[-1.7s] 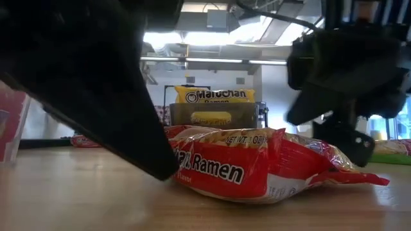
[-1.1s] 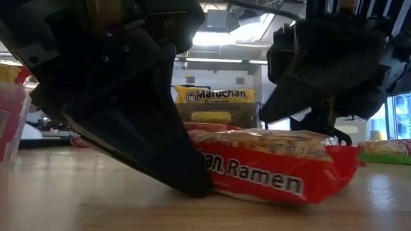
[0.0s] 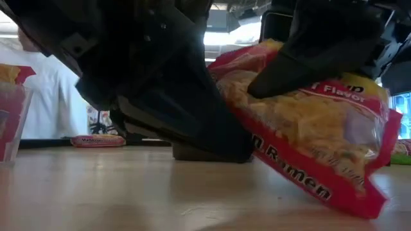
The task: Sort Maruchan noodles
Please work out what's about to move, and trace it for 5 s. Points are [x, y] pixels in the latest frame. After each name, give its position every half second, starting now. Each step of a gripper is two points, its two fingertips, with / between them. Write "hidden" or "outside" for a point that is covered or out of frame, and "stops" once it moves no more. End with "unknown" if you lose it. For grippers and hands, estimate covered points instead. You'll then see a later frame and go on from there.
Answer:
red Maruchan beef ramen packet: [304, 125] [363, 77] [379, 70] [372, 67] [347, 47] [347, 49] [344, 46] hidden hidden hidden hidden
robot's left gripper: [248, 152]/[249, 152] outside [282, 4]/outside [306, 53]/outside [307, 54]/outside [308, 53]/[336, 10] [310, 44]/[337, 3] outside outside outside outside
robot's right gripper: [255, 89]/[250, 123] [378, 59]/[341, 101] [410, 62]/[362, 100] [399, 52]/[355, 89] [327, 15]/[302, 56] [348, 13]/[314, 61] outside/[364, 44] outside outside outside outside

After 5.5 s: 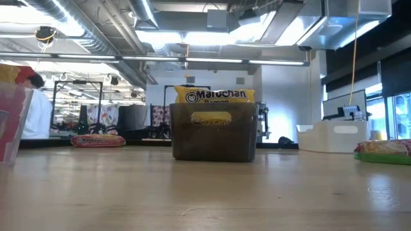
red Maruchan beef ramen packet: hidden hidden hidden hidden [340, 5] [322, 9] [277, 6] [241, 3] hidden hidden hidden

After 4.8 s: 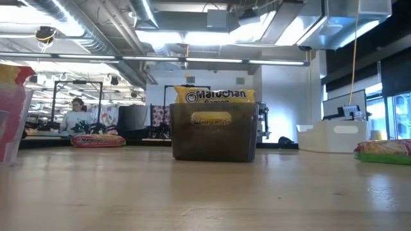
red Maruchan beef ramen packet: hidden hidden hidden hidden hidden hidden hidden hidden hidden [152, 144] [127, 145]
robot's left gripper: outside outside outside outside outside [201, 51]/[210, 37] [195, 64]/[204, 59] [193, 105]/[200, 103] [198, 137]/[200, 136] [152, 138]/[154, 139] [121, 136]/[122, 137]
robot's right gripper: outside outside outside outside [346, 38]/[332, 53] [289, 88]/[288, 84] [301, 107]/[300, 106] [299, 114]/[299, 114] stops

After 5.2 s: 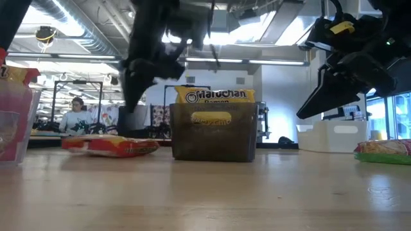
red Maruchan beef ramen packet: [110, 146] [109, 146] [113, 149] [113, 149] [133, 151] [183, 158] [232, 164] [262, 168] [275, 168] [289, 168] [289, 168]
robot's left gripper: [126, 114]/[127, 115] [108, 130]/[108, 132] [116, 133]/[116, 133] [137, 114]/[137, 114] [120, 143]/[120, 143] [240, 155]/[240, 155] [301, 42]/[301, 42] [278, 69]/[278, 69] [231, 141]/[231, 141] [233, 127]/[233, 127] [152, 127]/[152, 127]
robot's right gripper: [299, 115]/[299, 114] [301, 116]/[300, 116] [296, 112]/[296, 112] [296, 112]/[296, 112] [296, 110]/[296, 110] [323, 90]/[321, 91] [379, 26]/[374, 31] outside/[388, 133] [358, 135]/[329, 156] [381, 84]/[365, 123] [342, 123]/[350, 170]

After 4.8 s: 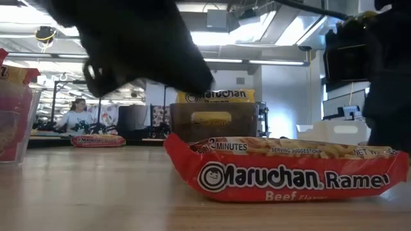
red Maruchan beef ramen packet: [289, 168] [289, 168] [296, 155] [285, 137] [296, 118] [318, 96] [335, 98] [329, 46] [303, 21] [273, 6] hidden
robot's left gripper: [210, 95]/[210, 95] [166, 183]/[166, 183] [225, 184]/[225, 184] [241, 172]/[241, 172] [192, 109]/[192, 109] outside [279, 26]/outside [266, 39]/outside [266, 31]/outside [265, 9]/outside outside
robot's right gripper: [373, 118]/[373, 164] [319, 139]/[334, 181] [286, 117]/[297, 158] [276, 90]/[279, 125] [281, 88]/[278, 106] [329, 38]/[314, 63] [355, 42]/[334, 66] outside/[339, 21] outside outside outside

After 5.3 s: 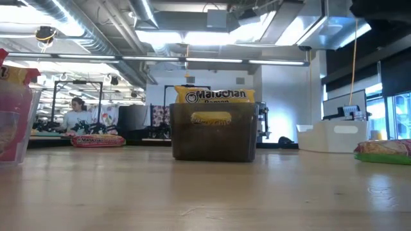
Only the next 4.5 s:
robot's right gripper: outside outside/[368, 3] stops

